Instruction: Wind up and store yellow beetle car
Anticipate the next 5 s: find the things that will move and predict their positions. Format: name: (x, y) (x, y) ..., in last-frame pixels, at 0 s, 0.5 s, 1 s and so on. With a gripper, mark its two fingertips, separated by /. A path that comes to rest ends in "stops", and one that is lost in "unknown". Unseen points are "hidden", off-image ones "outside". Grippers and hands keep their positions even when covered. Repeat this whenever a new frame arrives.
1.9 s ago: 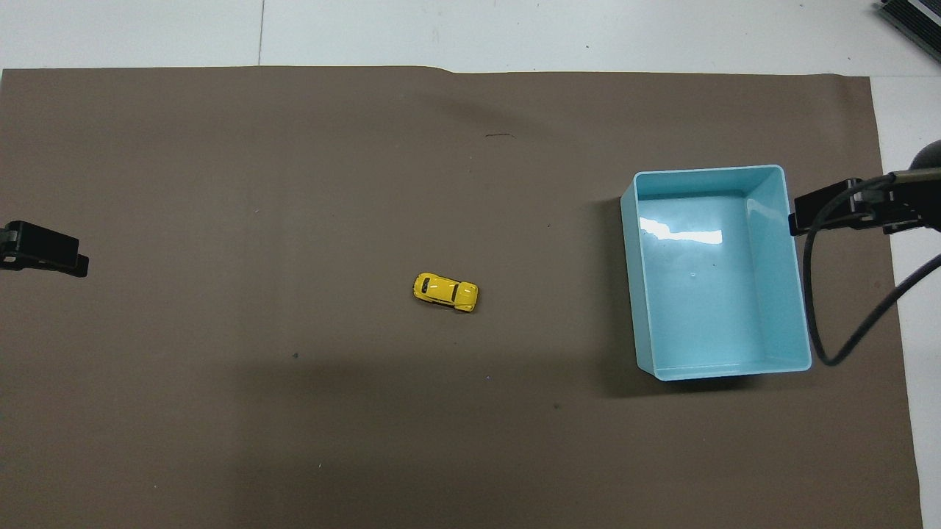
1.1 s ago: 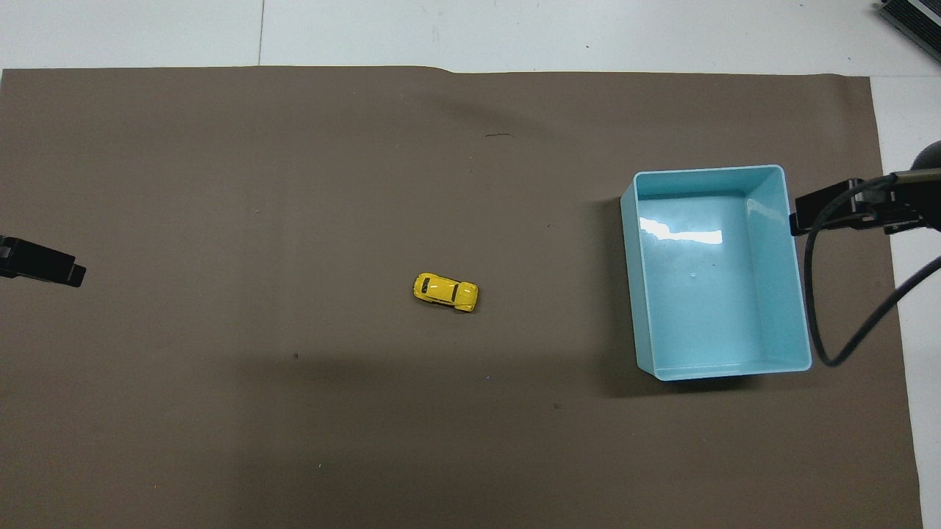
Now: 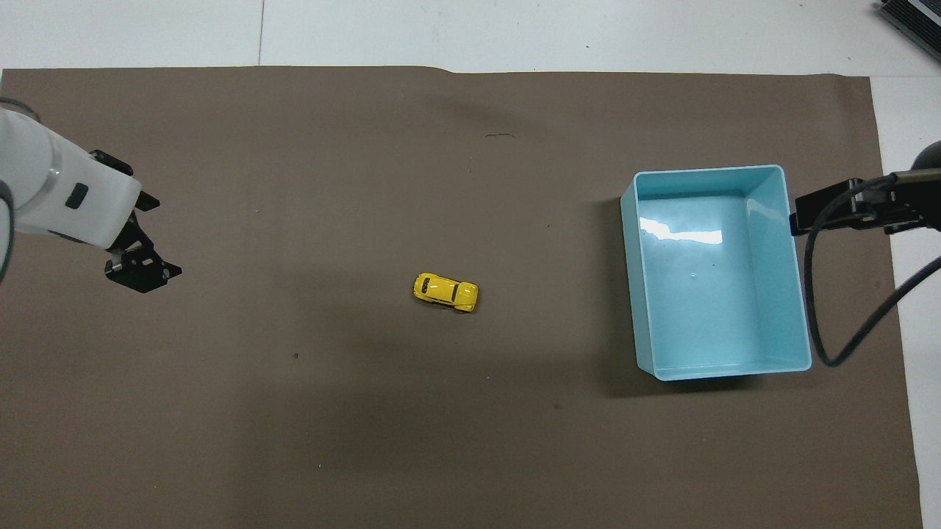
yellow toy beetle car: (445, 292) (445, 292) (445, 292) (445, 292) (445, 292) (445, 289) hidden hidden (403, 279) (377, 276) (350, 274)
robot's left gripper: (172, 269)/(151, 206) (286, 260)/(281, 199) (380, 283)/(384, 226) (429, 305)/(427, 254) (441, 314)/(439, 263) (442, 309)/(441, 269) (440, 298)/(439, 273) (431, 297)/(429, 272) (396, 294)/(395, 269) (369, 291)/(368, 266) (339, 287)/(338, 261)

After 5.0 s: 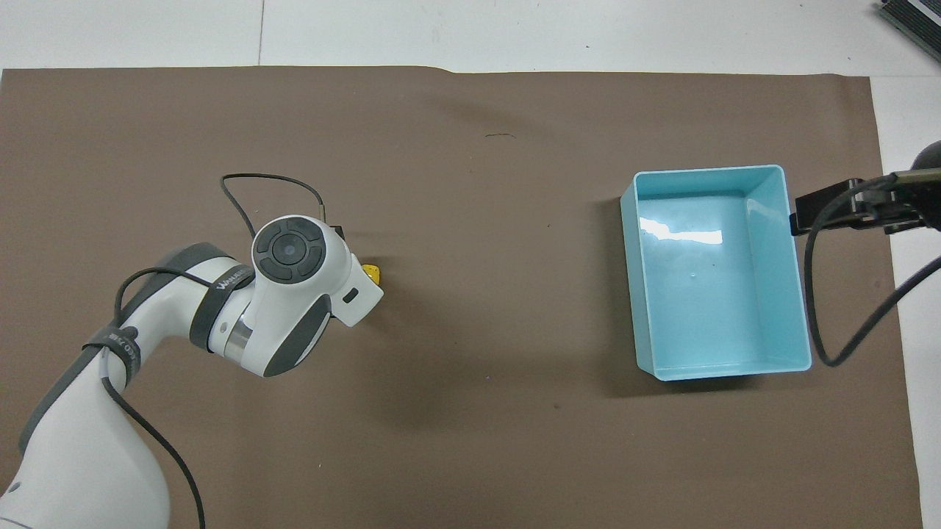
yellow toy beetle car: (348, 273) (395, 282) (532, 296) (587, 305) (600, 304) stops
robot's left gripper: (340, 287)/(340, 262) (317, 287)/(313, 232) (254, 243)/(216, 192) (178, 223)/(111, 210) (134, 241)/(52, 242) (120, 250)/(36, 253) stops
robot's right gripper: (887, 223)/(798, 224) (887, 223)/(798, 224) (887, 223)/(799, 224) (887, 223)/(799, 224) (887, 223)/(799, 224) (887, 223)/(799, 224) (887, 223)/(799, 225) (872, 219)/(788, 235) (783, 237)/(724, 296) (729, 218)/(705, 292) (644, 239)/(632, 305)

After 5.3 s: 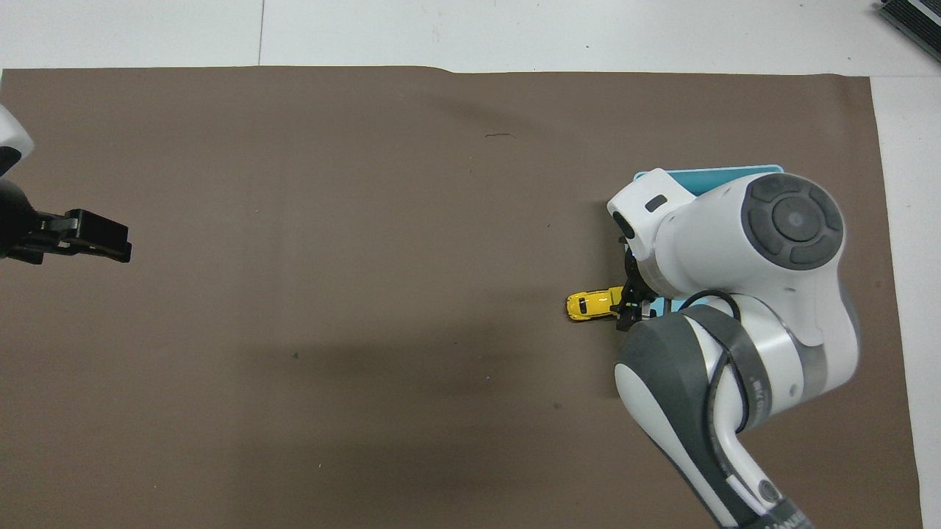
yellow toy beetle car: (600, 304) (600, 304) (600, 304) (600, 304) (594, 297) (585, 284) (589, 269) (625, 258) (698, 255) (717, 268) (699, 282)
robot's right gripper: (626, 243)/(618, 305) (624, 257)/(624, 317) (605, 264)/(605, 318) (596, 271)/(598, 322) (599, 286)/(601, 310) (586, 272)/(587, 297) (590, 257)/(590, 283) (627, 245)/(626, 273) (708, 238)/(709, 266) (720, 255)/(722, 281) (702, 269)/(703, 294)

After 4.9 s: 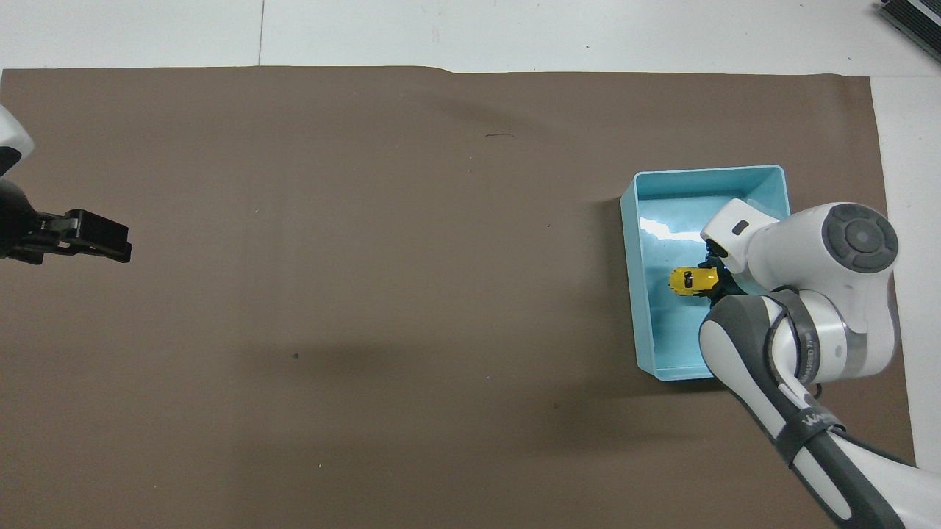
yellow toy beetle car: (701, 279) (690, 293) stops
robot's right gripper: (704, 267)/(706, 292) (690, 278)/(692, 302) (695, 256)/(699, 308) (736, 225)/(726, 282) (809, 219)/(762, 267) (867, 238)/(789, 260) (913, 274)/(820, 280) (901, 282)/(808, 287) (898, 276)/(806, 281) (897, 268)/(807, 271) (889, 258)/(802, 259)

